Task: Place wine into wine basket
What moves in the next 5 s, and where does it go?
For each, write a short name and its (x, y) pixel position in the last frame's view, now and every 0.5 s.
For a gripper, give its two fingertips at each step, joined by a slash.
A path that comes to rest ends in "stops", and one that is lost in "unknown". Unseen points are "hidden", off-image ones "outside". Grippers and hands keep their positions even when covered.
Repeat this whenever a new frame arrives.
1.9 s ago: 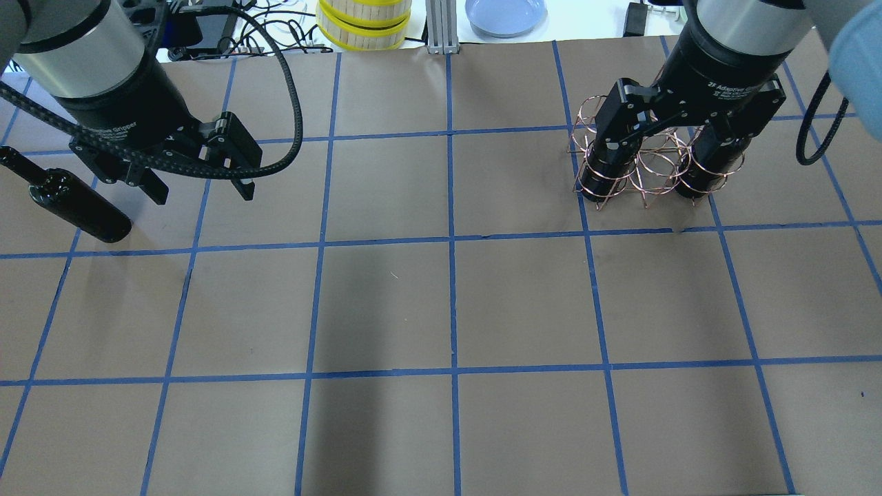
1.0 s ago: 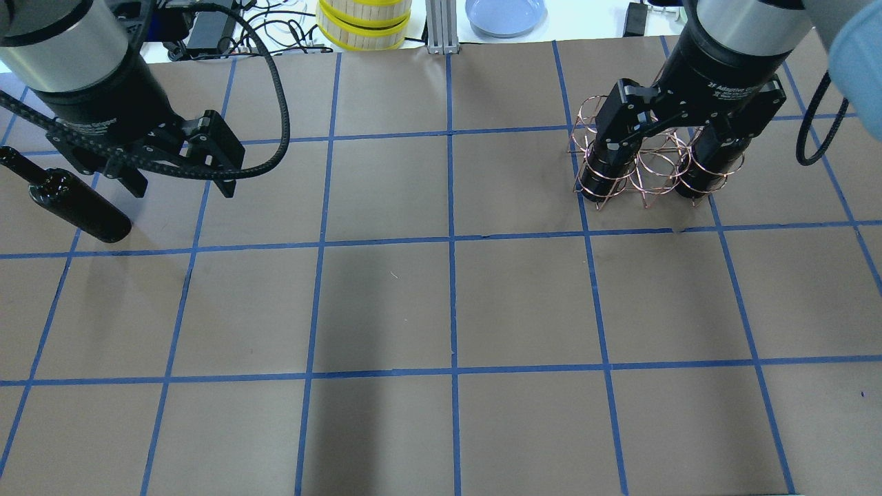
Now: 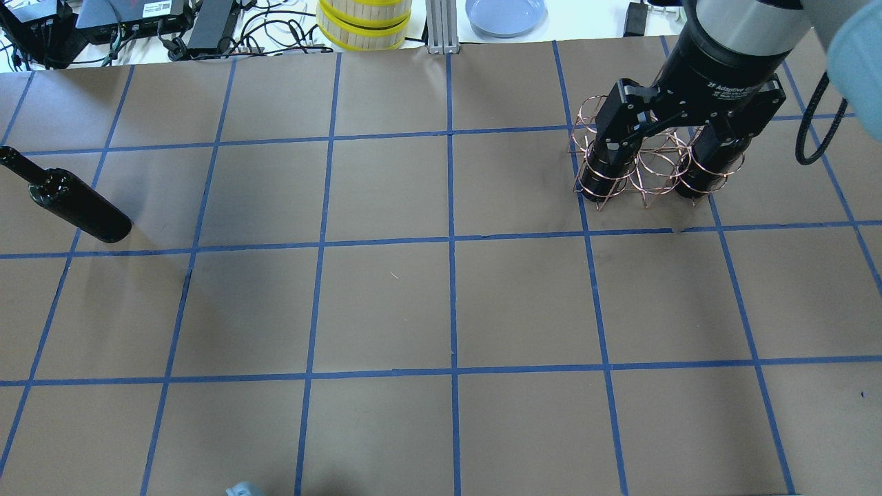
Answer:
dark wine bottle: (72, 198) (72, 198) (72, 198) (72, 198) (72, 198) (72, 198) (72, 198) (72, 199) (73, 200) (74, 192) (127, 195)
robot's left gripper: outside outside outside outside/(28, 159) outside/(44, 158) outside/(41, 164) (7, 162)/(41, 162) (13, 163)/(37, 163) (16, 167)/(35, 167) (14, 158)/(33, 159) (64, 153)/(84, 153)

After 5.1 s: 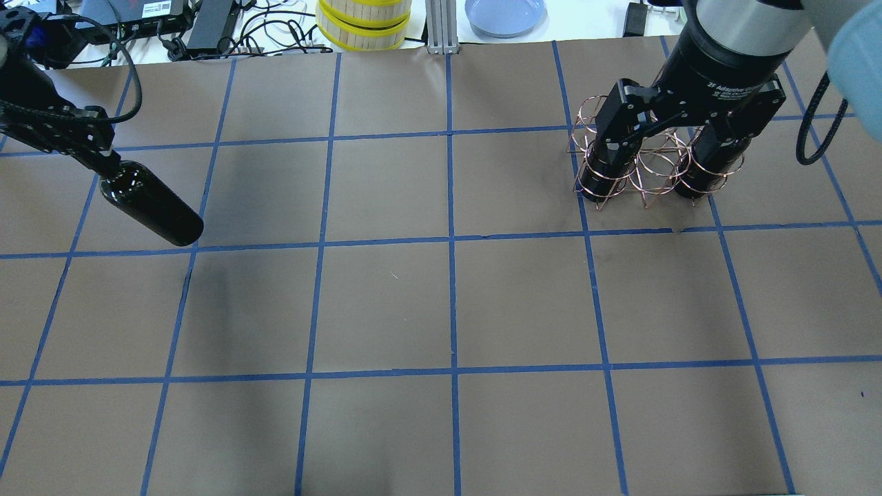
dark wine bottle: (145, 197) (245, 211) (329, 222) (340, 240) (351, 258) (355, 274) (357, 288) (355, 294) (357, 295) stops
robot's left gripper: (91, 158)/(112, 158) (204, 176)/(225, 175) (296, 188)/(318, 188) (326, 213)/(347, 213) (327, 225)/(348, 225) (326, 248)/(348, 247) (328, 256)/(350, 254) (328, 262)/(349, 261) (329, 263)/(351, 261) stops

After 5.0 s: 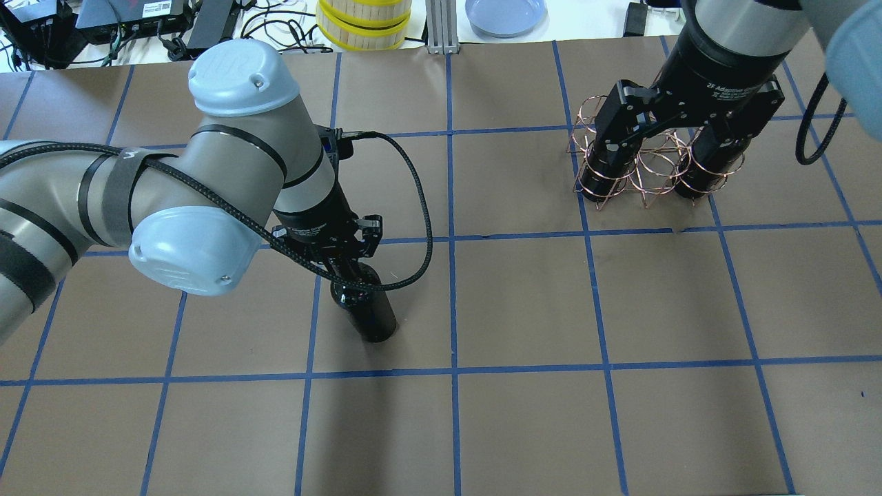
robot's left gripper: (334, 266)/(355, 264) (332, 272)/(353, 270) (331, 273)/(353, 271) (319, 270)/(363, 266) (307, 260)/(367, 254) (226, 183)/(295, 173) (102, 122)/(182, 113) (75, 131)/(156, 119) (89, 156)/(168, 145) (89, 165)/(167, 155) (76, 177)/(156, 171)
robot's right gripper: (614, 157)/(694, 155) (614, 154)/(694, 153) (613, 153)/(693, 152) (612, 153)/(692, 152) (611, 153)/(691, 153) (599, 153)/(679, 157) (511, 159)/(587, 167) (418, 185)/(492, 185) (348, 227)/(419, 227) (319, 260)/(388, 259) (315, 281)/(381, 280)

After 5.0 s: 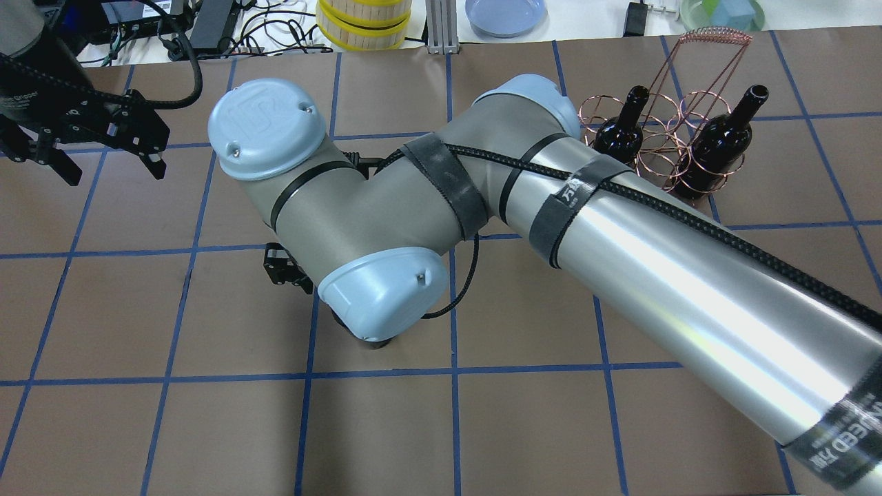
dark wine bottle: (361, 309) (361, 309) (360, 302) (358, 291) (393, 254) (493, 200) (610, 162) (705, 137) (714, 116) (701, 100) (694, 108)
robot's left gripper: (76, 177)/(156, 171) (74, 177)/(155, 172) (73, 177)/(154, 171) (73, 176)/(154, 171) (73, 176)/(154, 171) (73, 176)/(154, 171) (73, 176)/(153, 171) (73, 176)/(154, 171) (95, 175)/(174, 167) (166, 171)/(245, 166) (190, 174)/(269, 171)
robot's right gripper: (315, 281)/(381, 280) (319, 284)/(382, 287) (329, 285)/(373, 288) (339, 281)/(361, 282) (368, 225)/(392, 228) (478, 163)/(505, 168) (621, 116)/(650, 118) (729, 91)/(759, 92) (741, 59)/(769, 58) (725, 48)/(750, 46) (715, 57)/(739, 54)

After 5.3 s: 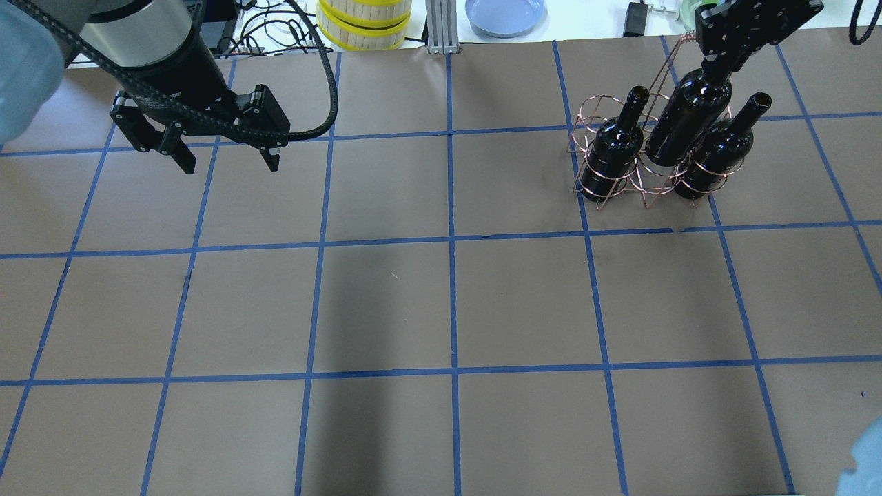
dark wine bottle: (690, 113) (688, 115) (681, 128) (677, 136) (673, 145) (670, 152) stops
robot's left gripper: (193, 166)/(271, 163) (194, 140)/(270, 142) (191, 134)/(267, 139) (204, 133)/(277, 137) (207, 140)/(280, 141) (207, 145)/(280, 146) (205, 146)/(278, 147) (201, 148)/(275, 150) stops
robot's right gripper: (713, 63)/(736, 60) (710, 65)/(733, 62) (700, 82)/(722, 78) (694, 94)/(714, 90) (686, 104)/(713, 98) (688, 90)/(723, 83) (699, 72)/(757, 59) (662, 104)/(747, 92) (610, 128)/(696, 119) (602, 138)/(688, 131) (602, 141)/(687, 134)

